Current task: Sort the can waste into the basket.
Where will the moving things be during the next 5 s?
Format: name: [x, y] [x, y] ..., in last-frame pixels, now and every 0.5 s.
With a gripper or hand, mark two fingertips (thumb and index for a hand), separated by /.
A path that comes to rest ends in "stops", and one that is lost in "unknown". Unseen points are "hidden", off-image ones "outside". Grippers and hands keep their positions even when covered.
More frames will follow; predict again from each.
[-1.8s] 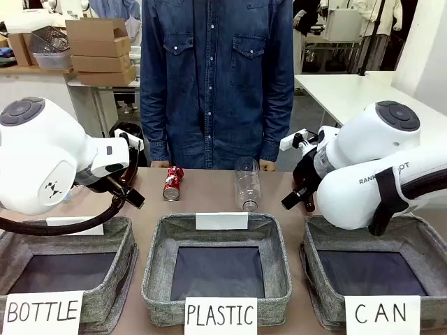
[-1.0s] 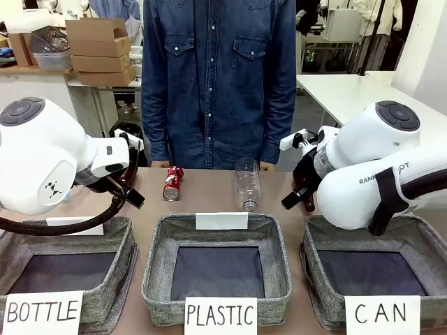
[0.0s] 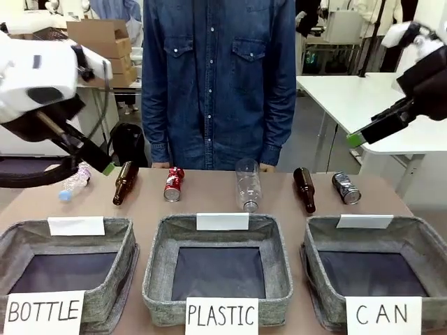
small plastic bottle with blue cap: [75, 181] [75, 181] [75, 181] [75, 181] [75, 181] [79, 177] [109, 157] [175, 85] [212, 42] [204, 125] [191, 256]
hand on the left: [168, 173]/[161, 181] [167, 173]/[160, 181] [166, 174]/[160, 181] [166, 174]/[160, 181] [167, 144]/[166, 154] [127, 158]/[114, 164] [121, 151]/[99, 160] [172, 84]/[169, 92] [197, 47]/[212, 51] [196, 117]/[211, 135] [203, 222]/[200, 234]
robot's left gripper: [106, 168]/[75, 144] [109, 174]/[90, 158] [41, 140]/[54, 167] [44, 133]/[49, 172] [41, 132]/[49, 171] stops
robot's right gripper: [375, 121]/[351, 137] [338, 159]/[327, 169] [348, 163]/[355, 134] [372, 161]/[374, 128] [367, 162]/[368, 130] [403, 158]/[377, 152] [416, 158]/[386, 152] [392, 159]/[363, 155] [350, 176]/[325, 174] [355, 184]/[330, 181] [353, 185]/[328, 183]

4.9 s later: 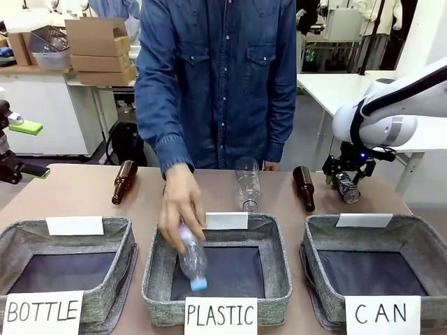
small plastic bottle with blue cap: [191, 255] [192, 260] [192, 265] [192, 269] stops
brown glass bottle: [304, 188] [304, 188] [304, 188] [304, 188] [304, 188] [304, 188] [304, 188] [302, 188] [300, 188] [261, 131] [226, 48]
black Pepsi can: [346, 188] [347, 187] [347, 186] [348, 185] [391, 159] [400, 154] [400, 154] [409, 162] [421, 172] [414, 178] [369, 234]
hand on the left: [205, 226]/[203, 239] [195, 206]/[191, 216] [185, 186]/[180, 193] [175, 165]/[169, 170] [167, 174]/[161, 181] [164, 176]/[159, 183] [167, 175]/[161, 183] [170, 176]/[164, 183] [174, 177]/[168, 184] [175, 177]/[169, 184] [177, 173]/[172, 181]
hand on the right: [265, 170]/[269, 177] [262, 172]/[267, 179] [260, 173]/[264, 180] [257, 174]/[262, 181] [255, 173]/[260, 180] [254, 171]/[259, 178] [256, 168]/[260, 175] [269, 172]/[278, 179] [285, 178]/[301, 186] [262, 120]/[263, 139] [237, 48]/[215, 63]
robot's right gripper: [353, 185]/[328, 183] [343, 187]/[338, 187] [343, 188]/[340, 188] [348, 187]/[336, 186] [377, 162]/[365, 161] [377, 162]/[365, 161] [391, 156]/[380, 156] [376, 149]/[366, 148] [409, 165]/[413, 174] [403, 183]/[410, 197] [395, 178]/[404, 198]

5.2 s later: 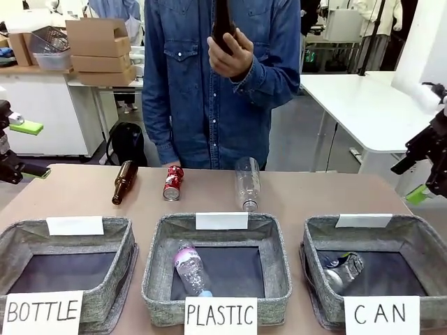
brown glass bottle: [223, 24] [225, 26] [223, 28] [160, 75] [65, 219] [55, 270] stops
black Pepsi can: [344, 273] [354, 274] stops
hand on the left: [180, 171]/[174, 179] [204, 82]/[211, 96] [212, 24]/[230, 37] [157, 72]/[161, 78] [79, 213]/[50, 229] [80, 250]/[50, 269] [116, 184]/[90, 198] [149, 177]/[136, 187] [170, 173]/[164, 181] [168, 174]/[161, 182] [153, 176]/[140, 183]
hand on the right: [237, 30]/[210, 40] [240, 31]/[219, 45] [250, 43]/[219, 60] [249, 138]/[244, 144] [261, 163]/[264, 167] [261, 168]/[266, 171] [261, 170]/[265, 176] [257, 172]/[262, 179] [255, 174]/[260, 181] stops
robot's left gripper: [40, 132]/[48, 171] [40, 132]/[48, 171] [17, 125]/[26, 167] outside outside outside outside outside outside outside [61, 150]/[48, 179]
robot's right gripper: [395, 174]/[408, 199] [394, 173]/[406, 199] [404, 168]/[402, 172] [399, 137]/[413, 104] [397, 146]/[406, 118] stops

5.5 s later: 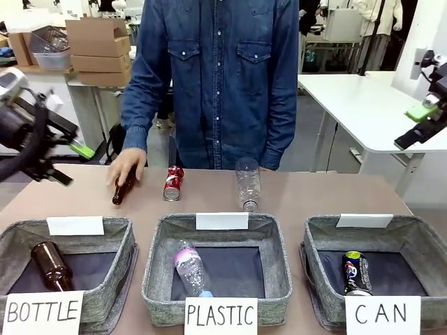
brown glass bottle: [125, 181] [157, 132] [189, 83] [159, 137] [114, 217] [88, 265] stops
hand on the left: [138, 178]/[120, 185] [161, 126]/[154, 135] [183, 75]/[189, 85] [159, 126]/[164, 138] [123, 202]/[124, 218] [111, 244]/[110, 261] [141, 204]/[138, 214] [172, 165]/[166, 167] [169, 172]/[163, 180] outside outside
hand on the right: [260, 177]/[264, 184] outside outside outside outside [257, 174]/[262, 181] outside outside outside outside [246, 141]/[248, 150]
robot's left gripper: [88, 156]/[70, 182] outside [25, 134]/[15, 166] [79, 147]/[61, 173] [8, 120]/outside outside outside [57, 144]/[36, 171] [150, 176]/[125, 183] [177, 187]/[153, 184] [184, 185]/[160, 185]

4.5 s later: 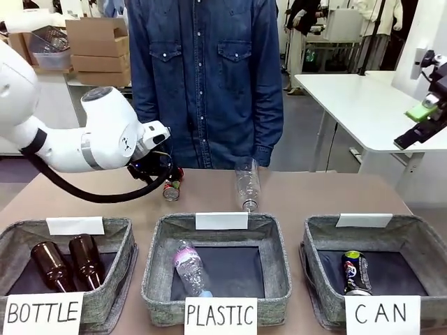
small plastic bottle with blue cap: [192, 269] [192, 269] [192, 269] [192, 269] [192, 269] [192, 269] [192, 269] [184, 265] stops
crushed red can: [173, 184] [173, 184] [173, 184] [170, 183] [150, 175] [69, 150] hidden [13, 183] [20, 173] [53, 172] [214, 212]
large clear plastic bottle: [248, 184] [248, 184] [247, 181] [237, 122] [232, 44] [232, 60] [229, 205] [226, 264] [226, 268] stops
hand on the right: outside [246, 141]/[248, 150] [236, 156]/[257, 169] [239, 101]/[245, 130] [254, 43]/[216, 61] [253, 55]/[215, 81] [229, 184]/[227, 192] [211, 245]/[232, 265] [214, 182]/[234, 204] [229, 141]/[235, 156] [248, 170]/[256, 176]
robot's left gripper: [177, 187]/[153, 184] [184, 185]/[160, 185] [184, 185]/[166, 186] [180, 186]/[168, 187] [171, 178]/[159, 180] [90, 150]/[79, 154] outside outside [32, 186]/[40, 174] [19, 182]/[29, 168] [207, 224]/[211, 208]
robot's right gripper: [399, 146]/[409, 119] [399, 146]/[409, 119] [399, 146]/[409, 119] [399, 146]/[409, 119] [399, 146]/[409, 119] [399, 146]/[409, 118] [399, 146]/[409, 118] [399, 146]/[409, 118] [399, 146]/[409, 118] [400, 147]/[410, 119] outside

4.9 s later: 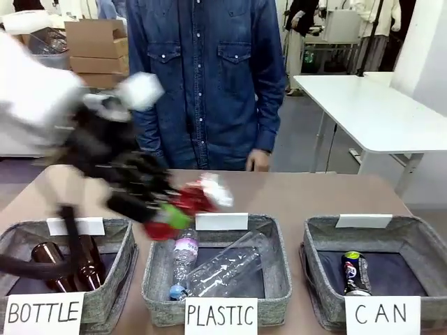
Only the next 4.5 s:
crushed red can: [187, 207] [322, 229] [362, 226] [367, 222] [363, 232] [358, 245] [355, 253] stops
black Pepsi can: [356, 274] [356, 274] [356, 274] [356, 274] [367, 275] [381, 276] [390, 276] stops
hand on the right: [248, 170]/[256, 176] outside outside outside outside outside [258, 172]/[263, 179] [256, 170]/[262, 177] stops
robot's left gripper: [166, 217]/[173, 201] [323, 234]/[322, 219] [369, 245]/[365, 229] [366, 239]/[357, 208] [371, 238]/[363, 207] [361, 230]/[351, 199] [249, 146]/[238, 140] [117, 107]/[117, 135] [67, 78]/[85, 119] [76, 77]/[91, 117]
robot's right gripper: outside outside outside outside outside outside outside [351, 97]/[356, 40] [333, 126]/[329, 77] [334, 118]/[332, 67]

